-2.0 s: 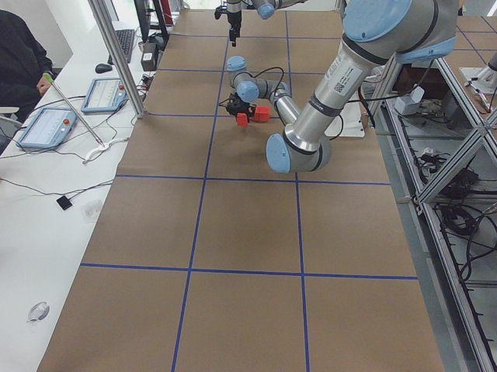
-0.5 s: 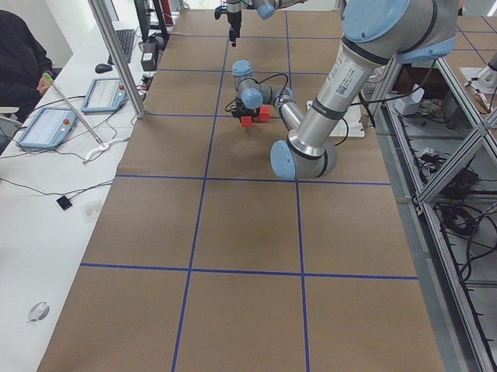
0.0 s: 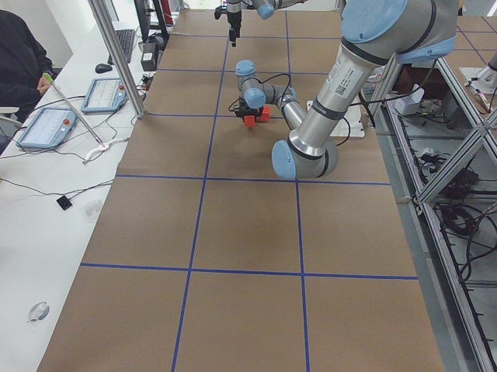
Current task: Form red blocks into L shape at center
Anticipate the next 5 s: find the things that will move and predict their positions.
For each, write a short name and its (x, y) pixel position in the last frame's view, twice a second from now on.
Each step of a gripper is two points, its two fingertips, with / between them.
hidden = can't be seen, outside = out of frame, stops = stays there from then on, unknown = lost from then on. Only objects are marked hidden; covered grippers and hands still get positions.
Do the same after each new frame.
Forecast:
robot's left gripper: (255, 122)/(245, 122) (257, 121)/(247, 121) (259, 121)/(249, 121) (260, 121)/(250, 121) (260, 121)/(250, 121) (260, 121)/(250, 121) (260, 121)/(250, 121) (260, 121)/(250, 121) (260, 121)/(250, 121) (263, 119)/(247, 119) (263, 115)/(246, 115)

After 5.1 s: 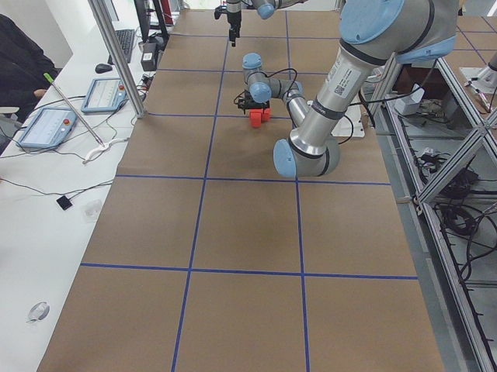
robot's left gripper: (263, 114)/(246, 114) (268, 117)/(250, 114) (263, 136)/(248, 124) (236, 174)/(231, 156) (207, 221)/(210, 198) (197, 230)/(203, 205) (192, 226)/(196, 202) (202, 230)/(204, 205) (210, 235)/(211, 210) (211, 237)/(212, 211) (217, 245)/(217, 220)
robot's right gripper: (234, 47)/(238, 39) (234, 46)/(238, 38) (231, 39)/(235, 31) (231, 27)/(234, 20) (232, 11)/(233, 5) (232, 9)/(234, 2) (234, 10)/(236, 3) stops

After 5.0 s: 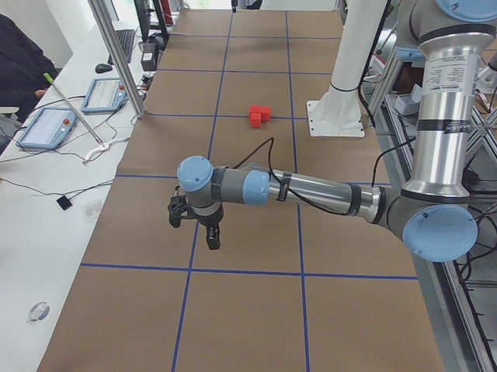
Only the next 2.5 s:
robot's left gripper: (217, 245)/(217, 219) (217, 249)/(216, 224) (215, 252)/(215, 226) (214, 259)/(212, 232) stops

